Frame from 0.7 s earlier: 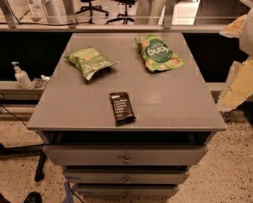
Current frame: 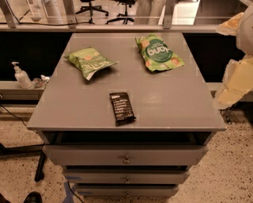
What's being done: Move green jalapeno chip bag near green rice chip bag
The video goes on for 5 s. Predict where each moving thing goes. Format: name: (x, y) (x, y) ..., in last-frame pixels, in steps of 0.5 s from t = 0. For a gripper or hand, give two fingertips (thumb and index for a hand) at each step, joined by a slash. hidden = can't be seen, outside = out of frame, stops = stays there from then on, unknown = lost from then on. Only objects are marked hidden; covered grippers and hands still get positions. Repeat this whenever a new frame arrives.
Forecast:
green jalapeno chip bag: (90, 62) (90, 62) (90, 62) (90, 62) (90, 62) (90, 62) (90, 62) (89, 61) (88, 58) (93, 57) (111, 58)
robot gripper: (216, 106)/(217, 30) (172, 95)/(173, 30) (131, 85)/(138, 30) (127, 84)/(134, 30) (117, 80)/(125, 29) (107, 78)/(115, 31) (102, 79)/(109, 38) (101, 73)/(106, 46) (105, 62)/(107, 50) (113, 54)/(111, 49) (127, 48)/(126, 42)

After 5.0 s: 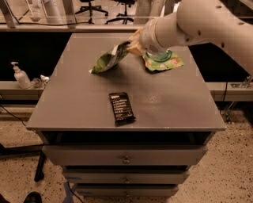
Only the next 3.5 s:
green jalapeno chip bag: (111, 58) (143, 58) (173, 60) (189, 63) (182, 65) (177, 62) (174, 60) (176, 63)
green Dang rice chip bag: (159, 54) (161, 52) (163, 50) (165, 48) (166, 48) (165, 46) stops
robot gripper: (127, 48)/(126, 42) (161, 47)/(163, 41) (192, 50)/(194, 44) (208, 58)/(211, 51) (200, 69)/(202, 63) (191, 68)/(192, 62) (186, 67)/(187, 61) (183, 81)/(196, 46)
human hand: outside (1, 201)/(2, 174) (3, 201)/(6, 178) (5, 201)/(9, 183) outside outside outside outside

